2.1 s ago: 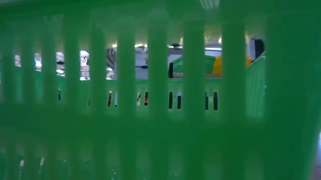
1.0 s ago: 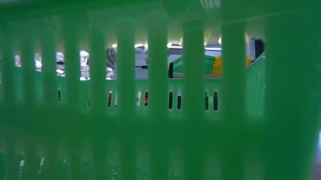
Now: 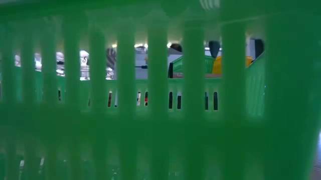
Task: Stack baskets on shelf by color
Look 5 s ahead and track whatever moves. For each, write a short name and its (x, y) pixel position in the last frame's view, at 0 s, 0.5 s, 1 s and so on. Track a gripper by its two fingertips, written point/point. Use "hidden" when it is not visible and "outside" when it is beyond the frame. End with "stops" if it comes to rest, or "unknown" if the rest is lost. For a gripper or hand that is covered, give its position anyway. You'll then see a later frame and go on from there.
black slotted plastic basket: (193, 102) (193, 102) (193, 102) (193, 102) (190, 76) (187, 49) hidden hidden (248, 33) (254, 39) (257, 45)
right gripper: (190, 57)/(214, 58) (190, 68)/(207, 69) (190, 79)/(201, 80) (191, 91)/(196, 91) (190, 66)/(194, 66) (189, 39)/(193, 39) outside outside (255, 25)/(258, 25) (262, 32)/(265, 32) (266, 37)/(270, 37)

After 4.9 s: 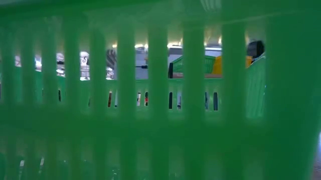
black slotted plastic basket: (257, 44) (260, 47) (261, 48) (262, 50) (263, 50) (263, 51) (263, 51) (263, 51) (264, 54) (265, 62) (266, 66)
right gripper: (266, 36)/(269, 36) (269, 40)/(272, 40) (270, 41)/(274, 41) (271, 43)/(275, 43) (272, 43)/(275, 43) (272, 44)/(275, 44) (272, 44)/(275, 44) (272, 44)/(276, 44) (273, 48)/(277, 48) (274, 55)/(279, 55) (272, 57)/(282, 57)

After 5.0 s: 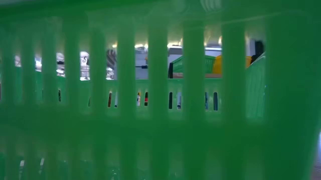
green slotted plastic basket: (150, 95) (150, 95) (150, 95) (150, 95) (150, 95) (148, 93) (145, 91) (154, 46) (176, 14) (181, 21) (184, 22)
left gripper: outside outside outside outside (93, 74)/(109, 78) (96, 76)/(114, 79) (100, 80)/(122, 79) (120, 49)/(132, 47) (147, 23)/(151, 20) (160, 21)/(162, 18) (165, 20)/(167, 17)
right gripper: (272, 57)/(282, 57) (272, 46)/(283, 46) (272, 37)/(283, 37) outside outside outside outside outside (241, 6)/(245, 6) (216, 3)/(226, 2) (205, 9)/(212, 5)

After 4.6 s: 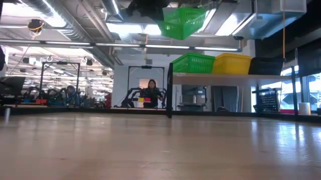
green slotted plastic basket: (182, 23) (185, 21) (186, 22) (187, 23) (191, 26) (196, 31) (200, 37) (200, 43) (200, 44) (197, 54) (195, 61)
left gripper: (162, 21)/(164, 19) (166, 20)/(168, 17) (168, 19)/(169, 16) (169, 18)/(172, 17) (168, 13)/(172, 14) (164, 7)/(169, 8) (161, 3)/(166, 3) (161, 3)/(166, 3) (161, 3)/(166, 3) (161, 3)/(166, 3) (157, 6)/(162, 5)
right gripper: (209, 3)/(221, 1) (204, 11)/(210, 6) (200, 17)/(204, 14) (199, 19)/(201, 18) (198, 20)/(201, 20) (199, 22)/(201, 22) (198, 26)/(201, 26) (196, 30)/(199, 32) (197, 31)/(199, 33) (196, 29)/(199, 32) (192, 21)/(200, 22)

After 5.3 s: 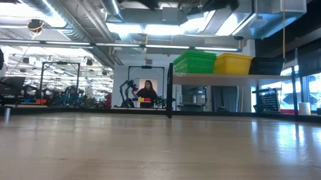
black slotted plastic basket: hidden hidden hidden hidden hidden hidden hidden (59, 56) (123, 24) (134, 15) (136, 13)
left gripper: (152, 10)/(158, 8) outside outside outside outside outside outside (77, 53)/(83, 51) (119, 18)/(123, 16) (128, 8)/(132, 6) (131, 6)/(134, 4)

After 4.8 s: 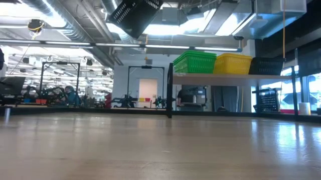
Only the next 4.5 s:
black slotted plastic basket: (136, 13) (137, 13) (138, 12) (138, 12) (137, 13) (138, 14) (142, 16) (145, 17) (149, 16) (155, 19)
left gripper: (130, 6)/(134, 4) (132, 6)/(135, 4) (133, 5)/(136, 3) (133, 5)/(137, 3) (133, 6)/(136, 4) (132, 8)/(136, 6) (134, 9)/(138, 7) (135, 11)/(141, 10) outside outside
right gripper: outside outside outside outside (158, 4)/(166, 5) (154, 6)/(161, 10) (154, 7)/(160, 10) (155, 7)/(159, 8) (159, 6)/(162, 7) (164, 6)/(167, 8)

